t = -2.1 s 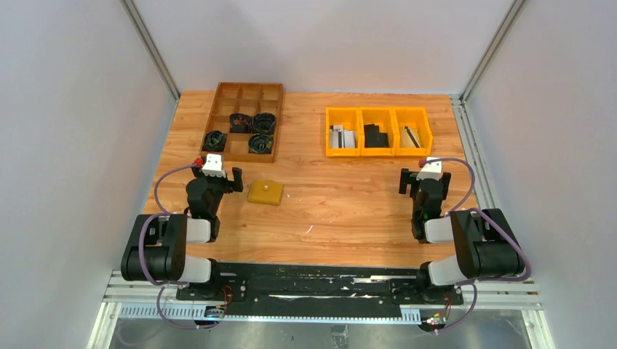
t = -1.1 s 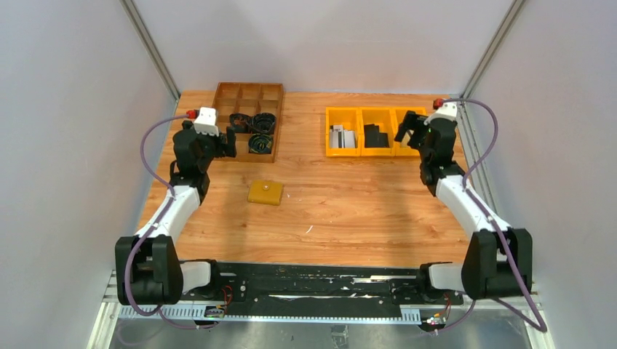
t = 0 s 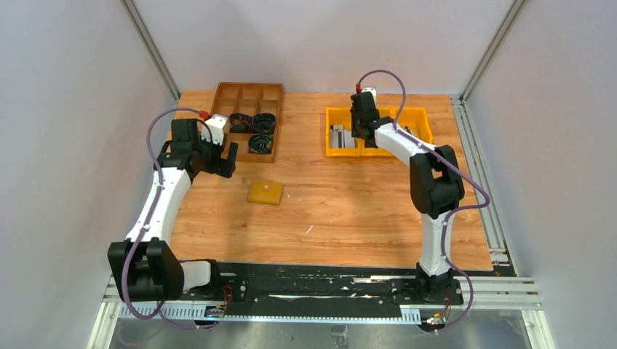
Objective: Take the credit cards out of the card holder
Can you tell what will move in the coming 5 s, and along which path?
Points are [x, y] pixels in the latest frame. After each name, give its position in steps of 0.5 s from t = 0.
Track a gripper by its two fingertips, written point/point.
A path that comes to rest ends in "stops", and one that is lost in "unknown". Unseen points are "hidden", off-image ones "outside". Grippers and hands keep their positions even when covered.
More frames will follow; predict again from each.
yellow three-compartment bin: [378, 131] [371, 141] [351, 160] [354, 165] stops
mustard leather card holder: [265, 192] [265, 192] [265, 192] [265, 192] [265, 192] [266, 196] [264, 200] [258, 202] [255, 186] [262, 175] [263, 166]
robot's left gripper: [208, 158]/[234, 167] [207, 156]/[233, 166] [208, 158]/[233, 170] [207, 157]/[232, 170] [193, 152]/[220, 164] [195, 155]/[222, 167] [195, 155]/[222, 167] [196, 155]/[223, 167] [220, 169]/[241, 184] [238, 168]/[252, 185] [245, 162]/[254, 176]
robot's right gripper: [357, 130]/[365, 130] [350, 139]/[355, 139] [330, 159]/[335, 159] [305, 165]/[325, 159] [252, 181]/[271, 169] [258, 197]/[277, 185] [267, 208]/[279, 201] [269, 202]/[269, 202] [260, 190]/[260, 190] [270, 177]/[270, 177] [275, 169]/[275, 169]

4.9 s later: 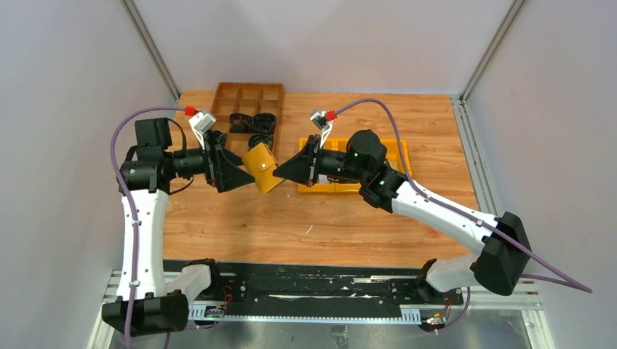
mustard leather card holder: [262, 168] [265, 161] [266, 156] [262, 149] [257, 148] [255, 149] [255, 151] [255, 157] [255, 161] [250, 159] [241, 158]
robot's left gripper: [245, 163]/[254, 177] [241, 161]/[252, 172] [244, 154]/[253, 162] [244, 154]/[252, 160] [245, 147]/[248, 149] [244, 147]/[244, 148] [244, 150]/[245, 151] [239, 147]/[250, 156] [243, 146]/[248, 152] [245, 148]/[246, 150] [232, 148]/[235, 148]
robot's right gripper: [274, 170]/[274, 170] [276, 165]/[276, 165] [278, 161]/[278, 161] [276, 155]/[276, 155] [268, 156]/[268, 156] [267, 162]/[274, 153] [259, 168]/[265, 158] [259, 166]/[259, 164] [260, 171]/[259, 169] [256, 171]/[255, 165] [244, 165]/[261, 150]

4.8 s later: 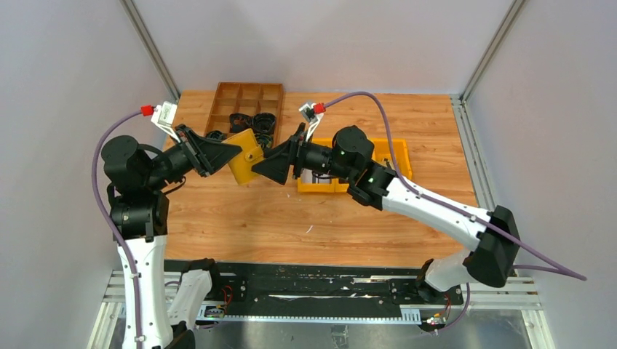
mustard leather card holder: [244, 156] [238, 160] [236, 161] [237, 162] [242, 165] [246, 166] [248, 163] [249, 162] stops
robot's left gripper: [237, 145]/[240, 146] [231, 149]/[234, 149] [231, 151]/[234, 151] [231, 151]/[234, 151] [235, 155]/[238, 154] [236, 157]/[239, 157] [239, 154]/[241, 156] stops
robot's right gripper: [252, 167]/[263, 155] [236, 171]/[252, 157] [244, 162]/[249, 158] [242, 160]/[249, 155] [246, 153]/[246, 153] [272, 140]/[272, 140] [282, 154]/[299, 147] [267, 173]/[273, 162] [270, 166]/[272, 154] [266, 145]/[268, 138] [270, 140]/[272, 137]

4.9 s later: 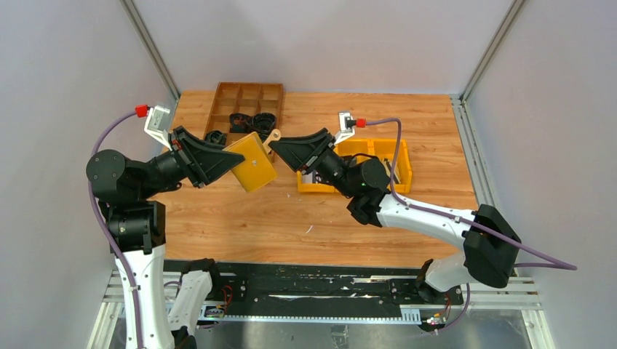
mustard leather card holder: [251, 162] [261, 170] [268, 177] [267, 184] [263, 182] [255, 192] [252, 204] [251, 192] [251, 187] stops
robot's left gripper: [241, 151]/[243, 153] [241, 152]/[243, 154] [240, 160]/[251, 173] [231, 172]/[248, 194] [234, 172]/[248, 192] [234, 174]/[251, 200] [247, 193]/[248, 195] [247, 183]/[247, 183] stops
robot's right gripper: [270, 141]/[273, 138] [265, 137]/[265, 137] [254, 142]/[254, 142] [249, 160]/[249, 160] [242, 167]/[242, 167] [239, 171]/[239, 171] [235, 171]/[235, 171] [252, 181]/[254, 161] [272, 205]/[274, 183] [275, 211]/[276, 189] [274, 204]/[278, 183]

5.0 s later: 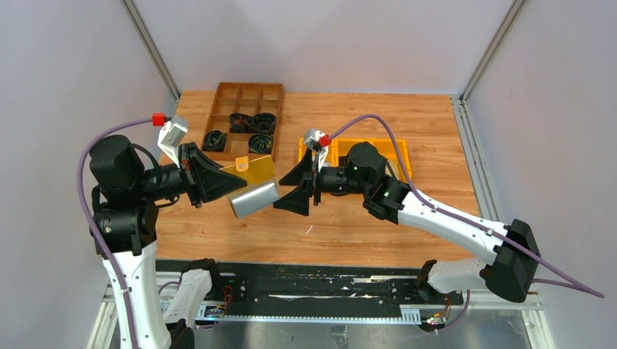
mustard leather card holder: [251, 185] [252, 183] [252, 182] [251, 184] [253, 183] [253, 185] [253, 181] [254, 176] [255, 174] stops
robot's left gripper: [246, 180]/[246, 180] [246, 178]/[246, 178] [247, 179]/[247, 179] [244, 169]/[249, 192] [244, 176]/[247, 188] [245, 179]/[245, 179] [243, 166]/[243, 166] [242, 164]/[242, 164] [241, 161]/[241, 161] [242, 163]/[242, 163] [243, 165]/[243, 165]
robot's right gripper: [274, 204]/[278, 183] [264, 189]/[267, 171] [257, 182]/[257, 172] [256, 178]/[256, 178] [259, 181]/[259, 181] [263, 193]/[258, 180] [279, 217]/[272, 203] [278, 203]/[277, 200] [277, 189]/[277, 186] [278, 177]/[278, 170] [262, 179]/[262, 172]

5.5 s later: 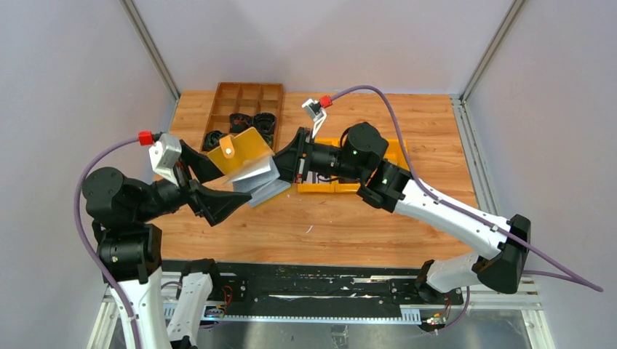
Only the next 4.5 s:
mustard leather card holder: [251, 167] [253, 185] [256, 188] [255, 190] [255, 194] [256, 198] [256, 202] [255, 199] [250, 186] [245, 178]
robot's left gripper: [236, 165]/[250, 192] [225, 168]/[247, 198] [225, 177]/[241, 197] [225, 179]/[234, 188] [240, 178]/[249, 195] [248, 187]/[249, 192] [247, 184]/[249, 191] [247, 184]/[248, 191] [248, 184]/[248, 184] [236, 163]/[236, 163]
robot's right gripper: [255, 168]/[256, 167] [251, 179]/[254, 178] [254, 181]/[257, 180] [250, 185]/[253, 184] [250, 199]/[251, 197] [255, 202]/[256, 200] [257, 205]/[257, 202] [260, 211]/[259, 209] [264, 203]/[264, 195] [278, 179]/[282, 163]

